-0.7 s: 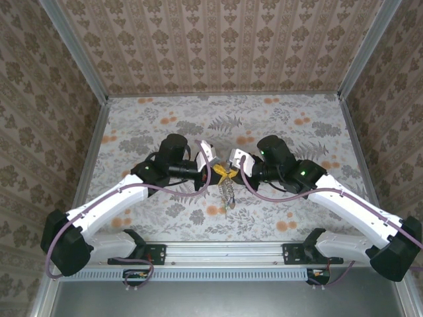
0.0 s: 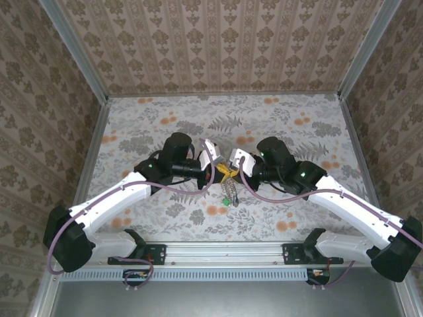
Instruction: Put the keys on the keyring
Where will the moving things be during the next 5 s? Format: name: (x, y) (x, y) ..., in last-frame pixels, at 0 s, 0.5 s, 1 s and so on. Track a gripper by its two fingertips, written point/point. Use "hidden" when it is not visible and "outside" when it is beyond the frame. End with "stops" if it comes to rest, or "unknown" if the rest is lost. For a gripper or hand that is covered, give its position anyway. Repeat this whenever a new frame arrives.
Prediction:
metal keyring with tagged keys: (229, 188) (230, 187) (230, 187) (229, 188) (228, 190) (226, 191) (223, 186) (220, 181) (204, 175) (175, 175) (189, 186)
robot's left gripper: (229, 174)/(229, 175) (230, 170)/(230, 170) (230, 169)/(230, 169) (230, 172)/(230, 172) (228, 180)/(228, 180) (224, 182)/(224, 182) (219, 168)/(220, 176) (166, 147)/(182, 154) (131, 152)/(153, 149) (130, 157)/(150, 149) (131, 170)/(149, 158)
robot's right gripper: (230, 174)/(231, 174) (236, 178)/(239, 169) (235, 178)/(238, 169) (231, 182)/(233, 173) (231, 182)/(231, 181) (233, 178)/(234, 178) (234, 170)/(234, 169) (228, 159)/(228, 158) (209, 155)/(209, 154) (173, 148)/(173, 147) (208, 185)/(207, 185)

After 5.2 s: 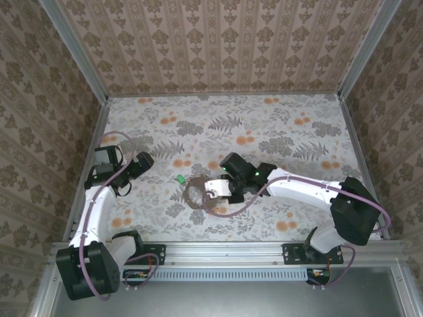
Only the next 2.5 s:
metal keyring with tagged keys: (199, 192) (215, 193) stops
robot's left gripper: (132, 174)/(149, 161) (134, 165)/(155, 159) (130, 152)/(155, 152) (135, 154)/(158, 156) (131, 150)/(153, 151) (130, 149)/(152, 150)
robot's right gripper: (221, 194)/(221, 193) (254, 201)/(254, 195) (255, 156)/(276, 139) (283, 154)/(307, 152) (283, 145)/(305, 144) (283, 146)/(306, 146)

